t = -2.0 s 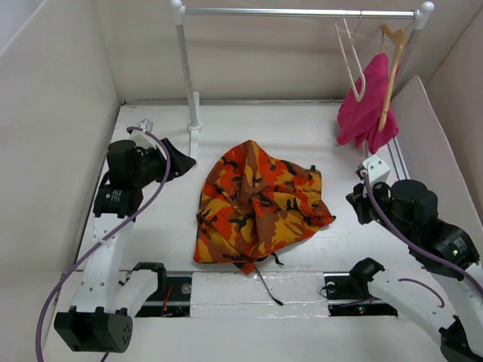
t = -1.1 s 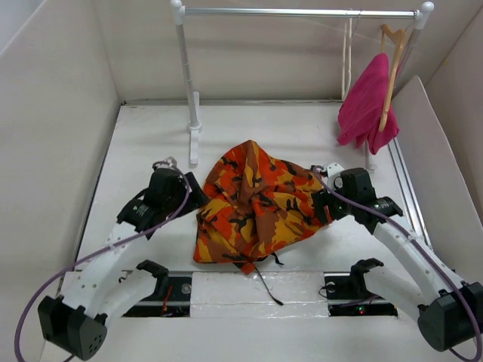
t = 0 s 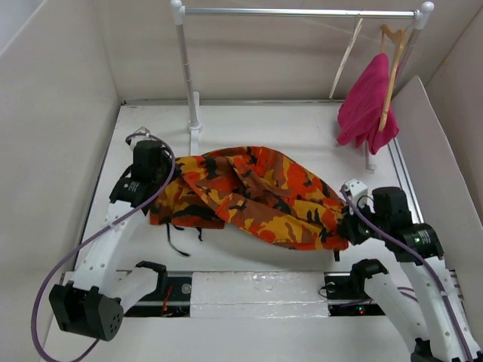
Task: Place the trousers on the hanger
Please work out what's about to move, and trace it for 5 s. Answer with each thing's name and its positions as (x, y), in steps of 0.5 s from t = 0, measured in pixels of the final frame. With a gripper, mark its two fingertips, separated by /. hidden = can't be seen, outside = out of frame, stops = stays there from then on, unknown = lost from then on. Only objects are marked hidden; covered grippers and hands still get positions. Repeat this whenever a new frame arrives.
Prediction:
orange camouflage trousers: (254, 196) (257, 207) (259, 210) (264, 210) (291, 202) (291, 202) (291, 202) (291, 202) (291, 202) (278, 199) (245, 195)
robot's left gripper: (175, 169)/(178, 167) (164, 166)/(183, 155) (190, 171)/(211, 164) (198, 194)/(202, 192) (181, 182)/(201, 171) (173, 196)/(185, 185) (208, 174)/(225, 172) (212, 173)/(214, 173) (209, 178)/(211, 178) (104, 136)/(111, 129) (143, 152)/(162, 138)
robot's right gripper: (337, 231)/(337, 231) (329, 226)/(348, 216) (347, 209)/(367, 213) (360, 205)/(360, 205) (381, 165)/(399, 172) (310, 219)/(316, 216) (290, 235)/(298, 227) (285, 235)/(293, 228) (283, 232)/(291, 224) (283, 232)/(292, 222) (302, 222)/(302, 222)

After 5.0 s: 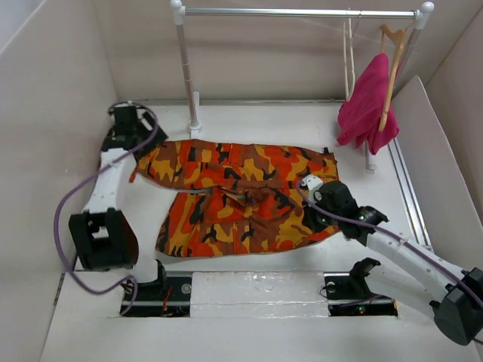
orange camouflage trousers: (245, 195) (241, 194) (241, 194) (267, 201) (279, 202) (290, 204) (288, 203) stops
robot's left gripper: (143, 152)/(162, 138) (203, 183)/(226, 179) (194, 181)/(217, 175) (197, 178)/(219, 173) (156, 179)/(174, 167) (145, 204)/(157, 187) (146, 185)/(147, 183) (114, 180)/(128, 159) (148, 179)/(157, 171) (153, 184)/(163, 176) (152, 179)/(163, 171)
robot's right gripper: (302, 222)/(302, 222) (338, 204)/(358, 204) (333, 204)/(333, 204) (392, 194)/(392, 194) (381, 179)/(388, 181) (316, 219)/(320, 217) (305, 225)/(309, 221) (291, 231)/(295, 227) (225, 221)/(229, 207) (216, 225)/(218, 216) (227, 198)/(227, 198)

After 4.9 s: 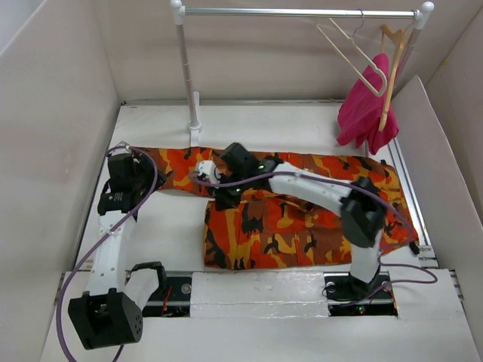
orange camouflage trousers: (286, 201) (288, 196) (288, 196) (288, 196) (287, 195) (281, 196) stops
robot's left gripper: (152, 183)/(163, 175) (183, 160)/(198, 154) (215, 224)/(234, 216) (228, 223)/(247, 213) (224, 203)/(226, 202) (150, 178)/(151, 176) (118, 182)/(120, 180) (132, 167)/(134, 165) (130, 178)/(132, 177) stops
robot's right gripper: (217, 209)/(217, 209) (318, 212)/(318, 212) (321, 210)/(321, 210) (315, 212)/(315, 212) (312, 213)/(312, 213) (267, 220)/(270, 214) (301, 201)/(311, 191) (368, 203)/(385, 205) (392, 233)/(408, 245) (382, 244)/(392, 254) (385, 249)/(385, 249)

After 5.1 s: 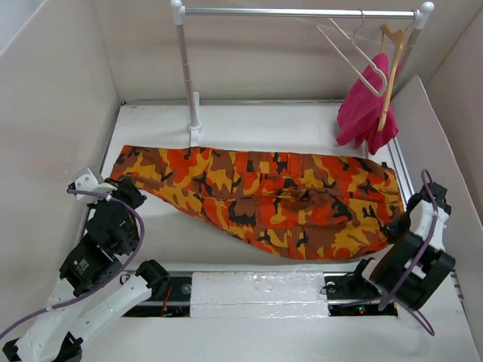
orange camouflage trousers: (278, 195) (262, 186) (261, 174) (264, 173) (263, 173) stops
robot's left gripper: (125, 176)/(127, 175) (135, 165)/(138, 164) (129, 143)/(131, 142) (126, 137)/(146, 126) (124, 160)/(130, 153) (128, 159)/(132, 153) (127, 166)/(132, 158) (126, 167)/(130, 161) (128, 161)/(129, 159) (110, 163)/(111, 161) (106, 196)/(116, 177)
robot's right gripper: (391, 243)/(391, 243) (411, 180)/(411, 180) (399, 157)/(399, 157) (388, 150)/(401, 157) (383, 168)/(383, 168) (346, 191)/(349, 191) (343, 194)/(347, 194) (340, 195)/(344, 195) (334, 197)/(337, 196) (332, 197)/(336, 197) (335, 196)/(345, 196)

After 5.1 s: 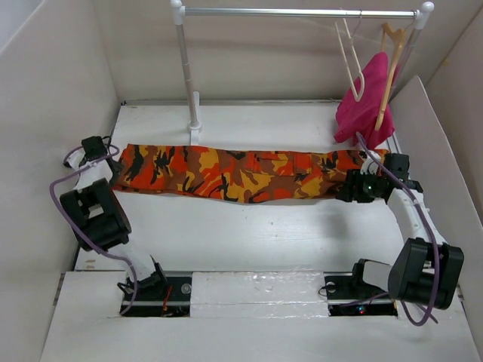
orange camouflage trousers: (259, 173) (259, 173) (258, 173) (257, 176) (258, 193) (256, 196) (250, 195) (251, 195) (251, 195) (253, 196) (256, 201)
robot's left gripper: (105, 195)/(116, 176) (126, 199)/(137, 182) (131, 185)/(132, 183) (119, 180)/(120, 178) (103, 191)/(110, 181) (184, 146)/(199, 137) (190, 204)/(203, 195) (196, 194)/(208, 186) (214, 197)/(227, 192) (223, 201)/(229, 199) (253, 230)/(255, 230)
robot's right gripper: (336, 196)/(346, 196) (353, 191)/(364, 197) (362, 188)/(362, 188) (372, 186)/(372, 186) (359, 221)/(368, 225) (371, 197)/(382, 202) (367, 222)/(379, 231) (386, 220)/(400, 233) (383, 218)/(383, 218) (365, 199)/(365, 199) (370, 157)/(370, 157)

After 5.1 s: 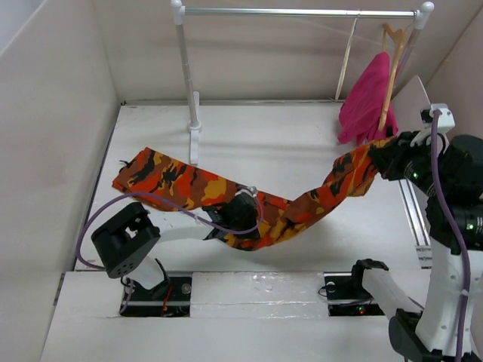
orange camouflage trousers: (257, 202) (264, 208) (236, 207) (222, 211) (221, 214) stops
white plastic hanger: (346, 57) (346, 57) (346, 57) (346, 57) (346, 57) (346, 57) (346, 57) (345, 57) (335, 56) (344, 51) (353, 47)
robot's left gripper: (258, 235)/(260, 235) (281, 230)/(284, 230) (153, 160)/(166, 150) (114, 152)/(130, 135) (176, 180)/(191, 169) (140, 214)/(147, 197) (172, 146)/(173, 145) (213, 163)/(223, 160) (218, 166)/(229, 164) (220, 160)/(233, 157) (230, 123)/(247, 120)
robot's right gripper: (372, 148)/(372, 148) (328, 136)/(328, 136) (221, 129)/(221, 129) (166, 203)/(175, 194) (250, 211)/(250, 211) (285, 245)/(285, 245) (300, 131)/(300, 131) (332, 55)/(358, 49) (332, 75)/(337, 75) (341, 75)/(341, 75) (362, 70)/(362, 70)

